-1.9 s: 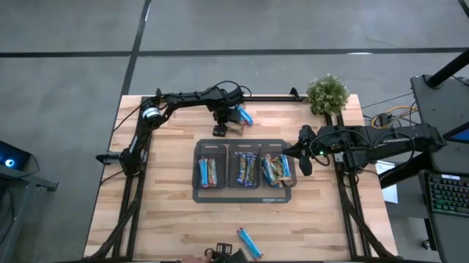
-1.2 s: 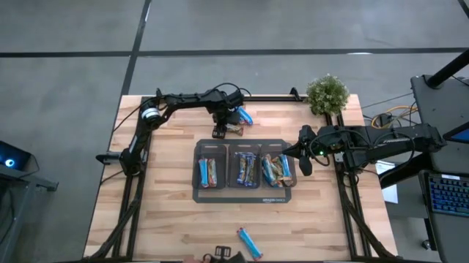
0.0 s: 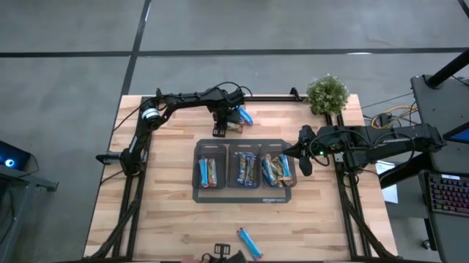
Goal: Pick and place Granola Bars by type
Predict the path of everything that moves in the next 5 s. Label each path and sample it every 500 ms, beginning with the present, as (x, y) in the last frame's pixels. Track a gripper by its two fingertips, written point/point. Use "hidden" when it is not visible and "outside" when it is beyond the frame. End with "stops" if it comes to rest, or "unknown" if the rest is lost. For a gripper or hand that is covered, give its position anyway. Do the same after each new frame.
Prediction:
brown and green granola bar: (232, 126) (233, 121) (234, 115) (232, 117) (230, 119) (229, 124) (226, 136) (221, 150) (219, 162) (218, 168) (217, 170)
robot's left gripper: (223, 123)/(223, 127) (223, 118)/(223, 122) (222, 114)/(222, 118) (220, 120)/(221, 124) (219, 117)/(220, 121) (216, 126)/(218, 130) (208, 140)/(211, 145) (204, 155)/(208, 157) (209, 167)/(213, 168) (206, 172)/(211, 172) (208, 173)/(213, 173)

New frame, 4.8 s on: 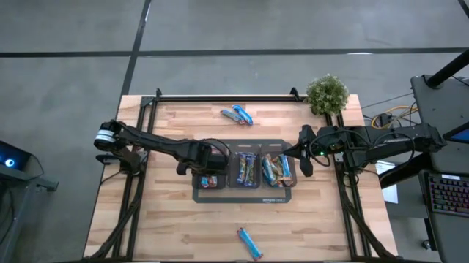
robot's left gripper: (206, 172)/(211, 172) (212, 175)/(217, 174) (210, 175)/(220, 175) (214, 174)/(223, 175) (218, 171)/(220, 172) (219, 158)/(219, 158) (217, 148)/(217, 148) (215, 146)/(215, 146) (209, 143)/(209, 143) (205, 139)/(205, 139) (200, 140)/(200, 140)
robot's right gripper: (284, 153)/(284, 153) (284, 153)/(284, 153) (284, 153)/(284, 153) (284, 153)/(284, 153) (284, 153)/(284, 153) (284, 153)/(284, 153) (281, 157)/(281, 157) (273, 163)/(273, 163) (258, 173)/(258, 173) (252, 199)/(252, 199) (247, 234)/(247, 234)

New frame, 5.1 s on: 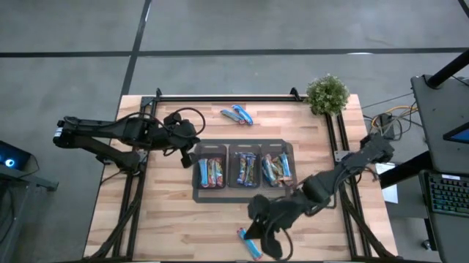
robot's right gripper: (246, 238)/(246, 238) (249, 244)/(249, 244) (236, 250)/(236, 250) (243, 244)/(243, 244) (244, 241)/(247, 239) (240, 243)/(250, 236) (240, 243)/(251, 235) (242, 246)/(252, 237) (242, 244)/(252, 236) (242, 243)/(251, 235) (242, 241)/(252, 233)

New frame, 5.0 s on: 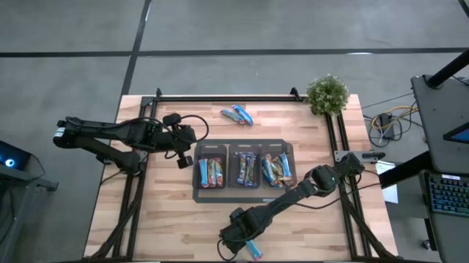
light blue granola bar: (250, 244) (250, 244) (252, 244) (255, 244) (256, 243) (256, 242) (252, 236) (246, 226) (239, 214) (230, 200) (222, 183)
robot's left gripper: (195, 140)/(195, 140) (195, 139)/(195, 139) (195, 139)/(195, 139) (195, 139)/(195, 139) (195, 139)/(195, 139) (195, 139)/(195, 139) (195, 139)/(195, 139) (195, 139)/(195, 139) (195, 139)/(195, 139) (188, 133)/(188, 133) (179, 129)/(179, 129)
robot's right gripper: (242, 241)/(252, 233) (242, 240)/(252, 233) (247, 240)/(255, 234) (251, 239)/(259, 234) (251, 238)/(260, 234) (254, 237)/(257, 235) (253, 237)/(255, 235) (247, 229)/(249, 228) (235, 209)/(238, 207) (227, 196)/(229, 195) (218, 178)/(220, 177)

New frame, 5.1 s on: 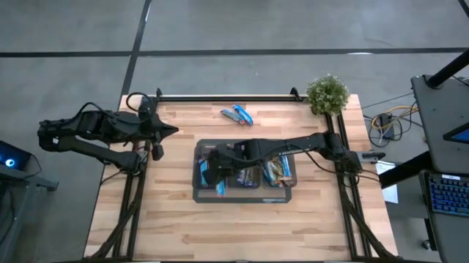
light blue granola bar: (220, 179) (215, 165) (213, 163) stops
robot's right gripper: (216, 174)/(218, 173) (214, 159)/(216, 158) (211, 158)/(213, 157) (210, 160)/(214, 158) (208, 160)/(215, 157) (208, 160)/(214, 157) (208, 160)/(214, 157) (207, 160)/(214, 157) (210, 162)/(210, 162) (208, 171)/(208, 171) (200, 171)/(200, 171)

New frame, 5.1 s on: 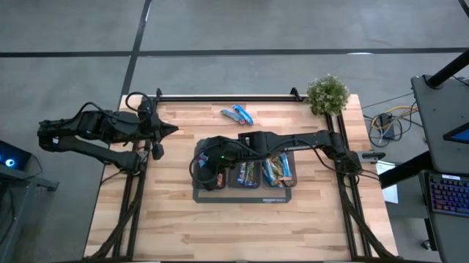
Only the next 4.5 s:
robot's left gripper: (178, 128)/(178, 128) (178, 130)/(178, 130) (171, 128)/(171, 128) (181, 128)/(181, 128) (182, 128)/(182, 128) (182, 127)/(182, 127) (183, 124)/(183, 124) (194, 119)/(194, 119) (202, 106)/(202, 106) (213, 97)/(214, 100)
robot's right gripper: (199, 170)/(199, 170) (205, 160)/(205, 160) (213, 154)/(213, 153) (220, 162)/(220, 162) (220, 155)/(220, 155) (248, 149)/(248, 149) (257, 148)/(257, 148) (262, 136)/(262, 135) (277, 123)/(277, 123) (283, 125)/(283, 124)

